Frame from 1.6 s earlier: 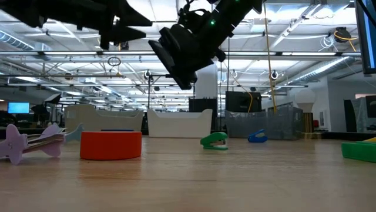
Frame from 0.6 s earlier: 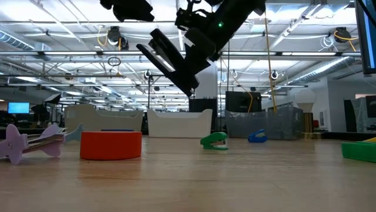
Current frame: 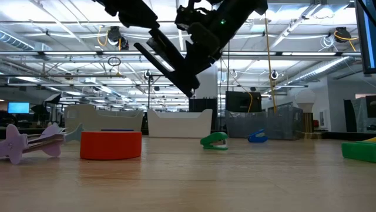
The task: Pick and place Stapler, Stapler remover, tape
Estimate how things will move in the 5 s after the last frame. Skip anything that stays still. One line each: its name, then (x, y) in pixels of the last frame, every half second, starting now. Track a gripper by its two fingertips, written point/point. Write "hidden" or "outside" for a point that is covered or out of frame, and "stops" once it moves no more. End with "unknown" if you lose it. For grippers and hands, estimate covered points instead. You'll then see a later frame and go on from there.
black stapler: (170, 62) (170, 62) (169, 61) (168, 61) (168, 61) (168, 61) (166, 62) (145, 65) (122, 68) (111, 75) (111, 89)
robot's left gripper: (159, 28)/(156, 21) (158, 29)/(155, 21) (158, 32)/(155, 24) (164, 38)/(161, 31) (164, 38)/(161, 30) (166, 43)/(164, 37) (165, 43)/(163, 39) (146, 59)/(145, 57) (120, 50)/(124, 50) (110, 72)/(115, 75) (111, 84)/(116, 86)
robot's right gripper: (178, 79)/(181, 79) (180, 79)/(182, 80) (177, 76)/(179, 77) (177, 76)/(179, 77) (177, 76)/(179, 77) (177, 76)/(179, 77) (176, 76)/(179, 77) (189, 85)/(192, 87) (218, 100)/(218, 100) (220, 99)/(219, 100) (245, 63)/(243, 68)

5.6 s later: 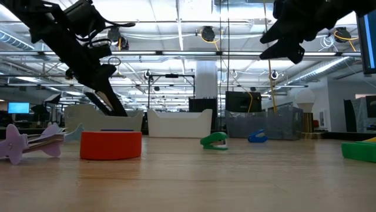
beige plastic tray: (104, 121) (107, 122) (110, 122) stops
robot's left gripper: (109, 93)/(114, 94) (112, 99)/(117, 100) (113, 105)/(118, 107) (115, 106)/(120, 108) (118, 66)/(122, 61) (110, 57)/(111, 49) (102, 57)/(101, 47) (96, 61)/(93, 51) stops
robot's right gripper: (261, 43)/(261, 58) (263, 46)/(263, 62) (263, 46)/(264, 62) (263, 46)/(264, 62) (262, 46)/(264, 62) (263, 47)/(263, 62) (263, 47)/(263, 62) (265, 55)/(264, 66) (272, 94)/(266, 96) (268, 116)/(262, 116) (260, 134)/(255, 131)

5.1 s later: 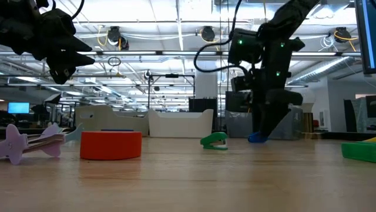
small blue stapler: (257, 137) (257, 137) (256, 137) (232, 110) (177, 48) (160, 19) (158, 13) stops
robot's left gripper: (94, 62)/(91, 51) (94, 63)/(90, 52) (94, 63)/(91, 51) (99, 46)/(96, 33) (106, 41)/(104, 29) (129, 25)/(127, 15) (152, 18)/(152, 9) (154, 16)/(154, 7) (154, 14)/(154, 3) (156, 14)/(156, 3) (163, 16)/(164, 5)
robot's right gripper: (263, 139)/(257, 135) (264, 142)/(259, 139) (262, 141)/(259, 139) (232, 112)/(231, 112) (169, 41)/(170, 45) (159, 18)/(159, 23) (157, 13)/(157, 18) (156, 12)/(156, 17) (156, 14)/(156, 19) stops

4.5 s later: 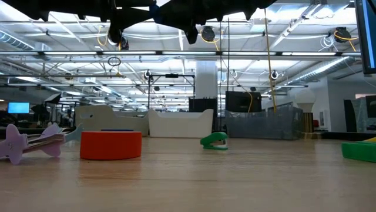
small blue stapler: (156, 12) (156, 12) (156, 12) (151, 21) (136, 43) (126, 64) (110, 86) (99, 98) hidden hidden hidden
robot's left gripper: (156, 14)/(156, 3) (163, 16)/(164, 5) (163, 14)/(164, 7) (163, 12)/(163, 6) (143, 30)/(144, 26) (131, 63)/(133, 62) (111, 90)/(113, 90) (99, 107)/(102, 107) (98, 113)/(102, 114) (108, 102)/(112, 102) (132, 65)/(136, 60)
robot's right gripper: (156, 15)/(156, 20) (156, 16)/(157, 21) (156, 16)/(157, 21) (157, 16)/(157, 22) (169, 38)/(170, 48) (181, 48)/(182, 56) (218, 32)/(217, 39) (246, 8)/(243, 18) (251, 8)/(248, 18) stops

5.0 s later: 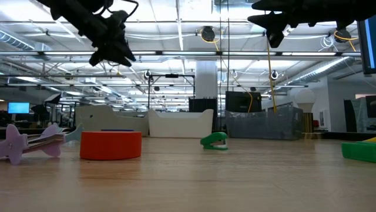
robot's left gripper: (132, 65)/(136, 60) (149, 27)/(150, 18) (147, 38)/(147, 29) (117, 56)/(117, 46) (103, 57)/(103, 49) stops
robot's right gripper: (251, 8)/(248, 18) (251, 8)/(248, 19) (268, 30)/(264, 40) (305, 49)/(301, 60) outside/(372, 88) (351, 83)/(348, 92) (360, 87)/(357, 101) (359, 77)/(363, 97) (360, 94)/(364, 111) (374, 120)/outside outside

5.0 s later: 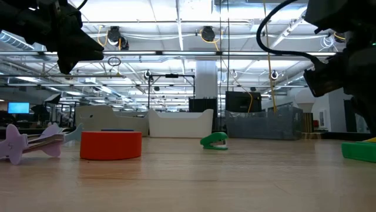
small yellow stapler: (374, 144) (374, 144) (374, 144) (372, 139) (343, 108) (252, 54) (212, 34) (207, 35) (207, 30) (207, 23) (207, 24)
robot's left gripper: (104, 57)/(103, 50) (104, 57)/(103, 50) (104, 57)/(103, 50) (104, 57)/(103, 50) (105, 53)/(105, 45) (122, 33)/(121, 23) (152, 19)/(150, 6) (187, 27)/(188, 10) (197, 33)/(200, 16) (197, 34)/(200, 16) (199, 26)/(200, 6)
robot's right gripper: outside outside outside outside (342, 103)/(343, 108) (222, 31)/(222, 38) (205, 33)/(206, 40) (202, 32)/(203, 39) (203, 30)/(203, 37) (204, 21)/(203, 28) (203, 23)/(203, 29)

